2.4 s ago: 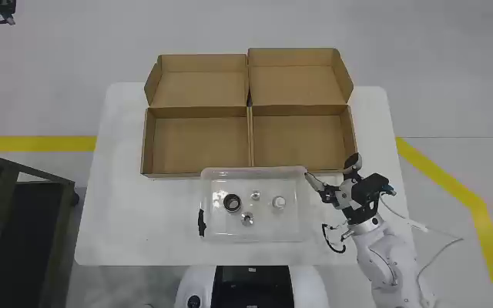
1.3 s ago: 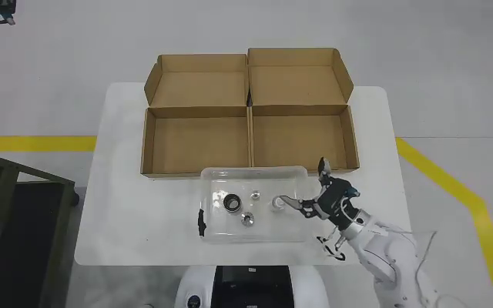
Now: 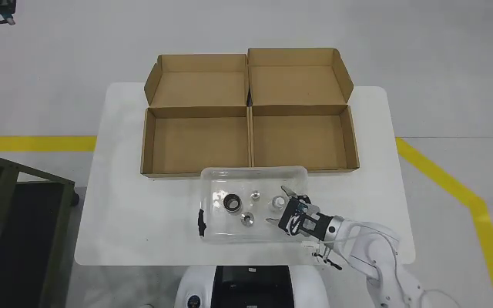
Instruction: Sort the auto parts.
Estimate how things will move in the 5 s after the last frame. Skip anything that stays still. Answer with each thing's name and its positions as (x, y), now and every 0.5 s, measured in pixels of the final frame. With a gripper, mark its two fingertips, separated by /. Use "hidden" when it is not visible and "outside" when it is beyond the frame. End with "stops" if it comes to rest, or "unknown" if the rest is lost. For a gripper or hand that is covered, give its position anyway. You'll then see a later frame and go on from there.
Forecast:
small white bottle: (278, 203) (276, 204) (275, 205) (268, 191) (279, 164) (280, 152) (278, 144) (275, 140) (273, 138) stops
robot's right gripper: (266, 223)/(283, 188) (267, 216)/(278, 193) (264, 210)/(270, 196) (258, 199)/(266, 184) (276, 163)/(283, 152) (300, 150)/(304, 140) (281, 145)/(289, 137) (264, 140)/(276, 131) (260, 134)/(271, 126) (261, 135)/(271, 127) (252, 142)/(289, 114)

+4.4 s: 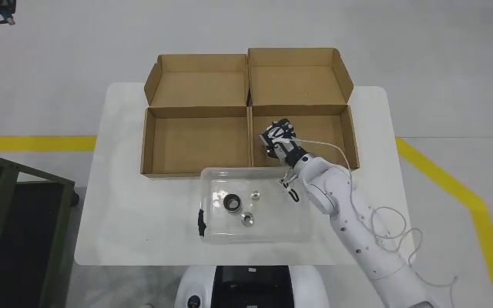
robot's right gripper: (261, 135)/(271, 127) (253, 140)/(286, 116) (246, 166)/(281, 126) (241, 213)/(265, 159) (243, 228)/(259, 174) (253, 220)/(267, 174) (252, 213)/(264, 178) (249, 205)/(257, 180) (249, 200)/(254, 186) (248, 195)/(251, 187) (255, 198)/(258, 190)

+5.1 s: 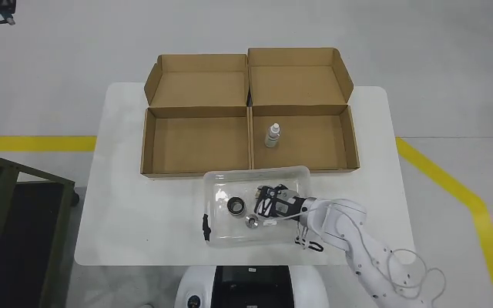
yellowish metal-tipped sensor: (261, 195) hidden hidden (257, 213) (257, 212) (257, 208) (257, 208) (257, 208) (253, 207) stops
robot's right gripper: (256, 198)/(259, 190) (257, 205)/(262, 191) (257, 211)/(264, 193) (258, 221)/(264, 200) (258, 223)/(264, 202) (259, 215)/(265, 194) (256, 216)/(261, 197) (256, 211)/(258, 203) (257, 200)/(257, 200) (258, 196)/(258, 195) (251, 223)/(256, 201)

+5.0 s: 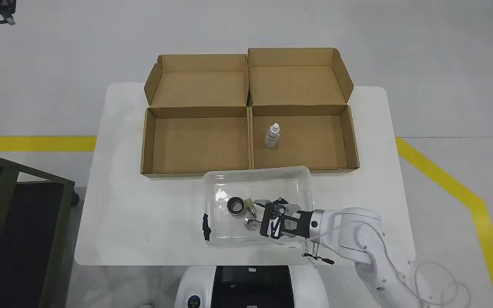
silver metal cylinder: (251, 223) (251, 223) (250, 226) (250, 226) (251, 220) (252, 213) (254, 208) (254, 205) (253, 205) (253, 205) hidden
robot's right gripper: (251, 223)/(256, 201) (252, 232)/(257, 205) (256, 239)/(261, 203) (250, 241)/(255, 202) (248, 224)/(253, 199) (247, 228)/(254, 196) (248, 222)/(256, 188) (251, 224)/(259, 189) (250, 221)/(254, 189) (249, 213)/(252, 192) (254, 214)/(258, 193)

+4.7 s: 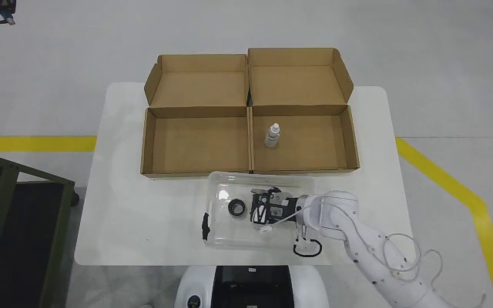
silver metal cylinder: hidden hidden (256, 202) (255, 199) (253, 194) (251, 185) (243, 177) (240, 176) (238, 171) (229, 156) (227, 154)
robot's right gripper: (251, 212)/(254, 192) (252, 213)/(257, 192) (245, 211)/(253, 191) (248, 199)/(256, 184) (248, 197)/(254, 183) (243, 190)/(253, 172) (233, 179)/(244, 160) (230, 182)/(241, 162) (229, 178)/(240, 158) (219, 159)/(231, 141) (219, 156)/(230, 139)

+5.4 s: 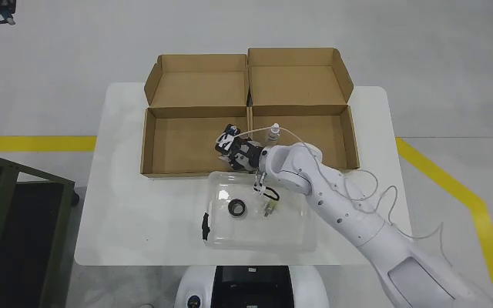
robot's right gripper: (219, 158)/(229, 141) (219, 159)/(230, 141) (208, 163)/(227, 128) (208, 195)/(227, 140) (238, 222)/(254, 167) (252, 233)/(269, 184) (259, 229)/(277, 185) (261, 220)/(273, 191) (262, 212)/(269, 196) (256, 209)/(262, 192) (257, 209)/(263, 193)

